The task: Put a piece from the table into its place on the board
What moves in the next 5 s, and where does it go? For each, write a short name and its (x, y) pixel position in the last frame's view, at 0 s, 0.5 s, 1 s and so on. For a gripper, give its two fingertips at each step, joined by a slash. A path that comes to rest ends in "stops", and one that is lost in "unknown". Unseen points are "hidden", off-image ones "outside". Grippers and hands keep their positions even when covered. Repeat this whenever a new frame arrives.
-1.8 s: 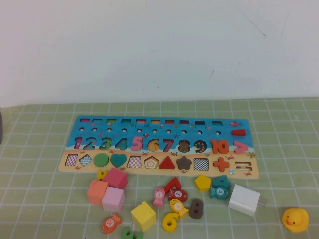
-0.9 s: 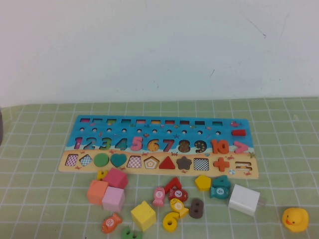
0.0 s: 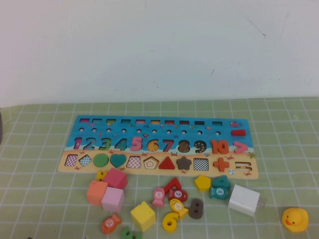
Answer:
yellow number 6 piece: (170, 222) (170, 222) (170, 222) (170, 222) (170, 222) (170, 222) (170, 222) (169, 224) (166, 185) (147, 135) (147, 145)
robot's left gripper: outside outside (70, 220)/(70, 220) (148, 230)/(148, 230) (175, 231)/outside (159, 209)/(177, 222) (164, 218)/(181, 229) (163, 221)/(176, 231) (163, 187)/(174, 195) (142, 136)/(155, 138) (142, 146)/(153, 149)

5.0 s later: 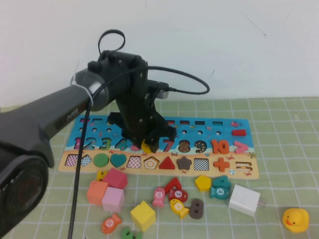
yellow number 6 piece: (147, 145) (150, 144) (153, 144) stops
robot's left gripper: (142, 146)/(153, 149) (146, 145)/(156, 148) (148, 144)/(158, 148) (148, 144)/(158, 148) (147, 144)/(159, 148) (147, 144)/(159, 148) (147, 142)/(158, 146) (150, 139)/(161, 142) (154, 134)/(161, 137) (159, 131)/(160, 131) (169, 141)/(169, 141)

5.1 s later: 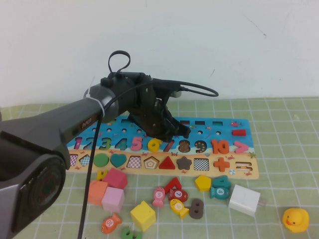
robot's left gripper: (169, 140)/(169, 140) (167, 139)/(167, 139) (163, 139)/(163, 139) (159, 137)/(159, 137) (157, 101)/(157, 101) (108, 133)/(108, 133) (49, 196)/(49, 196) outside (21, 228)/(21, 228) outside outside

